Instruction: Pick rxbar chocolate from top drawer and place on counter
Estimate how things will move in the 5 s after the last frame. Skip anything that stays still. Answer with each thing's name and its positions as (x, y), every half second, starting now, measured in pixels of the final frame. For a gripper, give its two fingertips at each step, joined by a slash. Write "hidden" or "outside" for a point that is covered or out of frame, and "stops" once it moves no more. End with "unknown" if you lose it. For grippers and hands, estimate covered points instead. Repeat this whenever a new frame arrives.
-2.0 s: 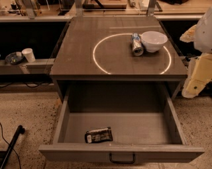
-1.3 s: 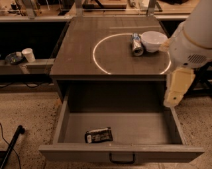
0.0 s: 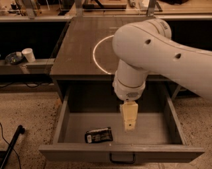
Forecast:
robot gripper with yellow fingers: (130, 129)/(121, 83) (111, 132)/(106, 91) (98, 136)/(97, 99) (92, 141)/(92, 106) (90, 144)/(91, 110) (90, 146)/(91, 112) (91, 147)/(89, 113) (91, 146)/(90, 113) (91, 146)/(91, 113) (89, 139)/(90, 117) (86, 132)/(89, 120)

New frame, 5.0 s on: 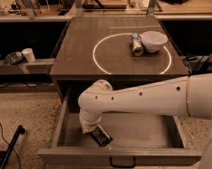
black rxbar chocolate bar: (99, 134) (101, 135) (103, 135) (103, 135) (103, 135) (103, 134) (104, 134) (105, 135) stops
robot gripper with yellow fingers: (86, 132)/(89, 120) (89, 138)/(90, 117) (92, 143)/(91, 114) (94, 147)/(89, 108) (94, 146)/(95, 108) (95, 139)/(98, 114) (96, 129)/(100, 120) (97, 127)/(100, 122) (97, 127)/(100, 122) (98, 127)/(101, 122) (99, 129)/(101, 119)

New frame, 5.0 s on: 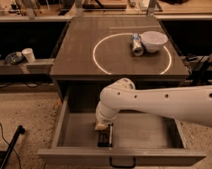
robot gripper with yellow fingers: (99, 129)/(101, 119) (108, 142)/(94, 110) (111, 145)/(91, 106) (116, 140)/(91, 107) (122, 137)/(85, 115) (123, 135)/(84, 118) (125, 133)/(84, 120) (125, 131)/(85, 126) (122, 132)/(89, 129) (118, 133)/(93, 132) (113, 133)/(98, 132)

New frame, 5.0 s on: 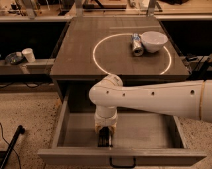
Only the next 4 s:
black rxbar chocolate bar: (105, 136) (105, 134) (101, 129) (95, 110) (92, 90) (88, 74) (85, 64) (86, 62) (89, 62)
robot gripper with yellow fingers: (113, 133)/(98, 132) (112, 131)/(97, 131) (109, 125)/(93, 124) (104, 106)/(87, 105) (101, 88)/(85, 86) (98, 73)/(83, 69) (96, 65)/(83, 59) (96, 63)/(85, 57) (97, 63)/(87, 57)

